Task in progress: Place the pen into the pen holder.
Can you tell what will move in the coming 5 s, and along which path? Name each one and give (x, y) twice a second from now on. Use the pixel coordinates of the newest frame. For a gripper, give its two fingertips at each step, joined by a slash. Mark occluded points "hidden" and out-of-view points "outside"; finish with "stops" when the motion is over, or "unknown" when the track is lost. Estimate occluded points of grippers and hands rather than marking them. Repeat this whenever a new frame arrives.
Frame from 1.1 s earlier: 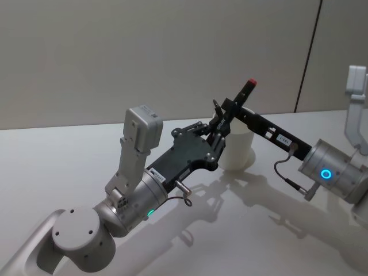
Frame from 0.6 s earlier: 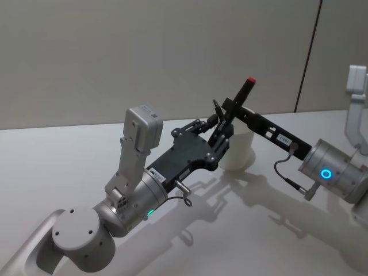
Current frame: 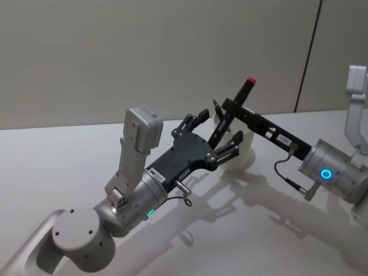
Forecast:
black marker with red ends: (227, 117) (242, 105) (277, 79) (283, 73) (277, 75) (263, 85) (252, 96) (237, 114) (230, 131) (233, 139) (233, 139)
robot's right gripper: (226, 102)/(228, 103) (239, 90)/(241, 91) (276, 62)/(280, 63) (287, 55)/(291, 54) (272, 61)/(277, 58) (255, 76)/(261, 71) (243, 88)/(249, 83) (232, 90)/(238, 84) (220, 96)/(239, 78) (221, 95)/(249, 70) (246, 80)/(279, 59)

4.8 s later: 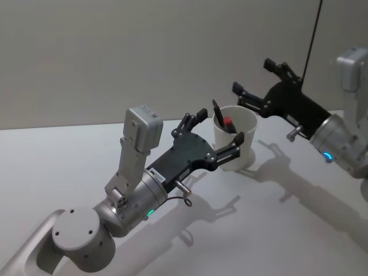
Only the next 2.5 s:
robot's left gripper: (207, 114)/(241, 137) (202, 113)/(236, 135) (174, 104)/(210, 124) (153, 97)/(190, 116) stops
robot's right gripper: (234, 85)/(265, 62) (248, 81)/(280, 60) (258, 97)/(292, 79) (272, 115)/(309, 101) (283, 127)/(322, 115) (283, 128)/(322, 115)

